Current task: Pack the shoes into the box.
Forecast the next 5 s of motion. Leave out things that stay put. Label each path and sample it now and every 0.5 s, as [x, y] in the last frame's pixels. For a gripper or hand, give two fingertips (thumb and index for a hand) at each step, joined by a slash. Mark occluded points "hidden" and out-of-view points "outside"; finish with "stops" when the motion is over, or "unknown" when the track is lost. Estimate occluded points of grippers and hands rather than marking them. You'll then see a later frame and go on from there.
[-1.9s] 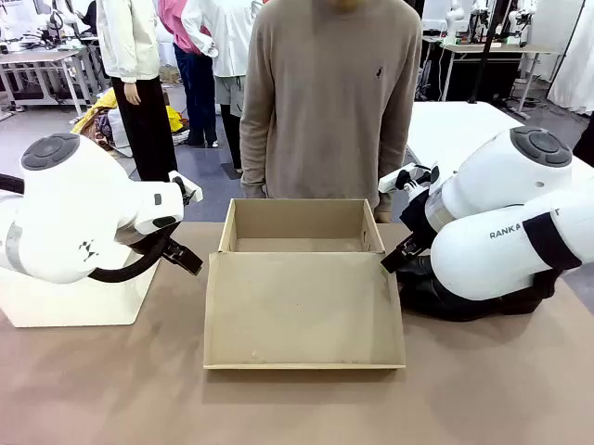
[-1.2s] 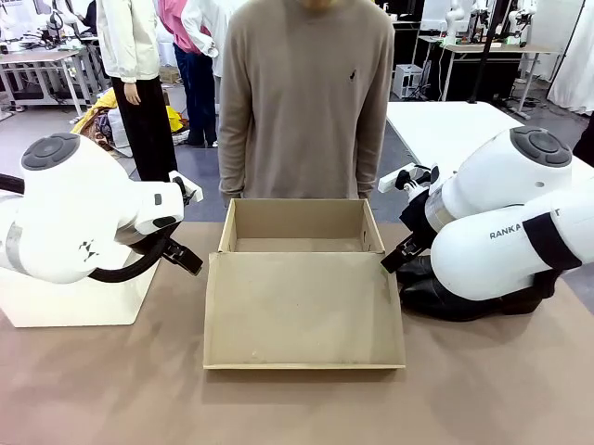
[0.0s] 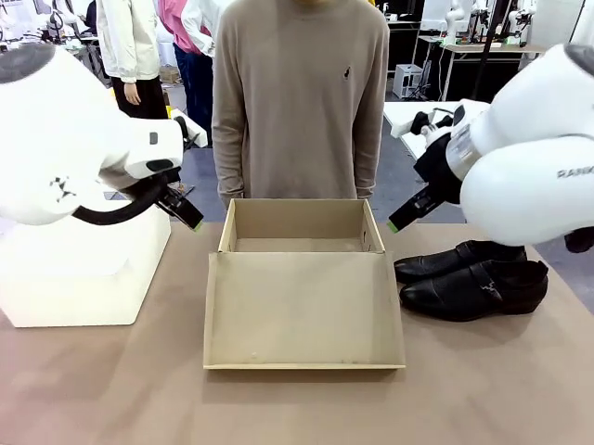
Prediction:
white tissue paper: [74, 243] [74, 243] [74, 243] [74, 243] [74, 243] [74, 243] [74, 243] [74, 243] [115, 201] [183, 132] [259, 122]
hand on the left: outside outside outside outside [203, 220]/[196, 222] [181, 201]/[171, 211] [145, 187]/[130, 192] [124, 235]/[123, 240] outside outside outside
hand on the right: outside outside outside outside outside outside outside outside outside [283, 87]/[286, 114] [322, 149]/[319, 169]
robot's left gripper: [195, 225]/[164, 202] [190, 203]/[161, 174] [196, 190]/[180, 158] [186, 161]/[170, 134] [174, 154]/[167, 128] [179, 145]/[174, 120] stops
robot's right gripper: [425, 207]/[392, 227] [429, 188]/[396, 209] [427, 169]/[406, 194] [428, 165]/[413, 193] [428, 166]/[418, 196] [426, 168]/[417, 197] [427, 167]/[418, 197] [430, 165]/[421, 195] [473, 144]/[471, 174] [496, 147]/[506, 173] [500, 157]/[509, 181]

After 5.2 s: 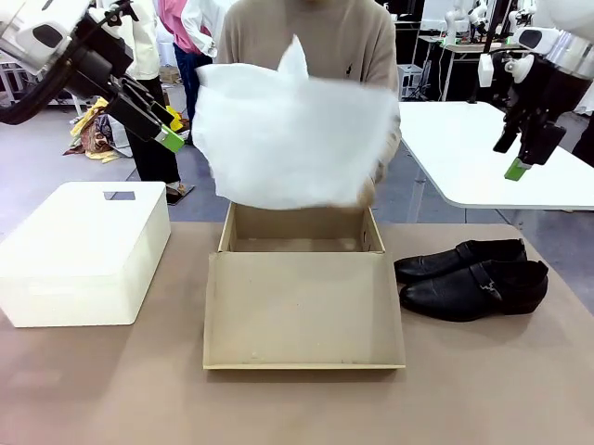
white tissue paper: [292, 134] [317, 180] [316, 185] [315, 195] [314, 208] [304, 253] [303, 272] [303, 280] stops
hand on the left: outside outside [256, 125]/[264, 122] [263, 156]/[264, 164] [271, 195]/[265, 215] [308, 270]/[296, 300] [303, 299]/[294, 331] [313, 286]/[311, 322] [326, 260]/[329, 300] [291, 172]/[293, 196] [281, 168]/[272, 177]
hand on the right: [348, 190]/[342, 206] outside outside outside [302, 185]/[307, 213] [290, 205]/[297, 235] [279, 221]/[285, 245] [271, 213]/[274, 232] [283, 183]/[291, 211] [321, 197]/[320, 210] [324, 190]/[328, 197]
robot's right gripper: [500, 155]/[508, 179] [500, 153]/[508, 178] [505, 165]/[516, 191] [510, 183]/[520, 207] [509, 184]/[519, 208] [508, 186]/[518, 210] [503, 200]/[511, 223] [494, 214]/[501, 235] [491, 222]/[498, 242] [489, 230]/[497, 249] [486, 237]/[495, 257]

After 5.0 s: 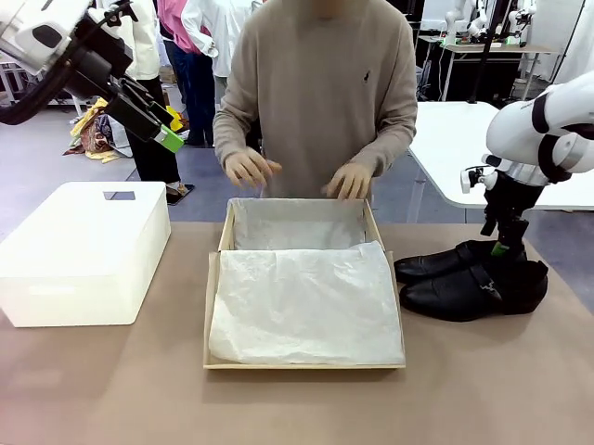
black leather shoe: [462, 262] [462, 262] [462, 262] [462, 261] [465, 247] [469, 218] [453, 200] [415, 199] [392, 201] stops
hand on the left: [281, 168]/[272, 177] [236, 195]/[228, 199] outside outside outside outside outside outside outside outside outside
hand on the right: [324, 190]/[328, 197] [374, 219]/[381, 224] outside outside outside outside outside outside outside outside outside
robot's right gripper: [486, 237]/[495, 257] [485, 245]/[494, 264] [486, 255]/[490, 265] [488, 260]/[488, 261] [492, 250]/[493, 251] [506, 213]/[506, 213] [488, 196]/[488, 196] [446, 197]/[446, 198] [425, 195]/[425, 196] stops

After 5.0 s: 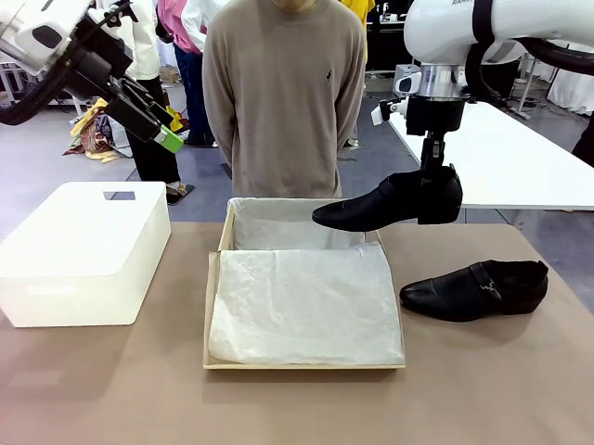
black leather shoe: [391, 201] [365, 203] [338, 204] [316, 209] [307, 222] [305, 230] [305, 236] [305, 242] stops
robot's right gripper: [425, 196]/[425, 197] [410, 195]/[410, 196] [372, 193]/[372, 194] [349, 202]/[349, 203] [341, 215]/[340, 216] [337, 225]/[337, 225] [334, 233]/[333, 233] [333, 237]/[332, 239] [336, 222]/[332, 233] [340, 204]/[335, 220] [346, 192]/[340, 208]

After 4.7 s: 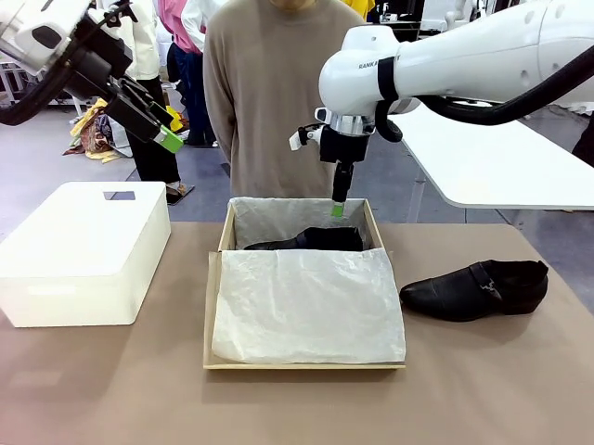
black leather shoe: [304, 246] [304, 246] [304, 246] [304, 246] [304, 243] [301, 236] stops
white tissue paper: [306, 283] [306, 283] [306, 283] [306, 283] [306, 283] [305, 283] [305, 283] [308, 282] [310, 281] [310, 269] [310, 266]
hand on the left: outside outside outside outside outside outside [273, 200]/[264, 208] [285, 201]/[277, 209] [279, 198]/[270, 205] [254, 181]/[250, 188] [257, 170]/[255, 179]
hand on the right: outside outside outside [316, 200]/[319, 211] [317, 244]/[323, 254] [312, 234]/[321, 247] [304, 227]/[312, 242] [307, 229]/[315, 239] [327, 209]/[335, 216] [351, 184]/[354, 191] [345, 180]/[342, 192]
robot's right gripper: [341, 200]/[336, 216] [356, 180]/[351, 196] [402, 158]/[405, 175] [444, 166]/[453, 188] [451, 175]/[460, 198] [451, 174]/[459, 197] [469, 181]/[478, 203] [506, 204]/[518, 229] [507, 224]/[520, 250] [506, 226]/[519, 253] [505, 229]/[518, 256]

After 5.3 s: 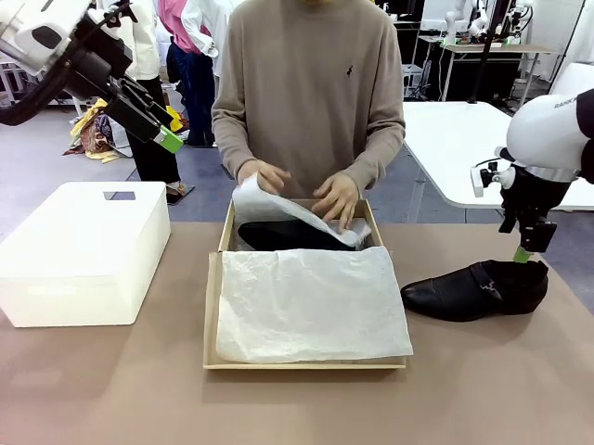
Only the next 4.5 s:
black leather shoe with buckle: [475, 291] [475, 291] [475, 291] [475, 291] [475, 291] [476, 291] [478, 290] [480, 284] [488, 252] [487, 226]
white tissue paper: [310, 278] [311, 290] stops
hand on the left: [290, 175]/[282, 187] [283, 219]/[271, 241] [293, 226]/[280, 247] [281, 215]/[272, 236] [269, 185]/[263, 196] outside outside outside outside outside
hand on the right: [315, 194]/[313, 210] [311, 229]/[319, 249] [316, 241]/[333, 255] [324, 234]/[341, 249] [363, 220]/[371, 228] outside outside outside outside outside
robot's right gripper: [505, 235]/[517, 262] [508, 242]/[519, 268] [505, 244]/[516, 270] [502, 251]/[513, 276] [498, 259]/[508, 283] [497, 269]/[506, 289] [501, 282]/[505, 289] [507, 283]/[507, 285] [519, 255]/[519, 256] [522, 228]/[522, 228]

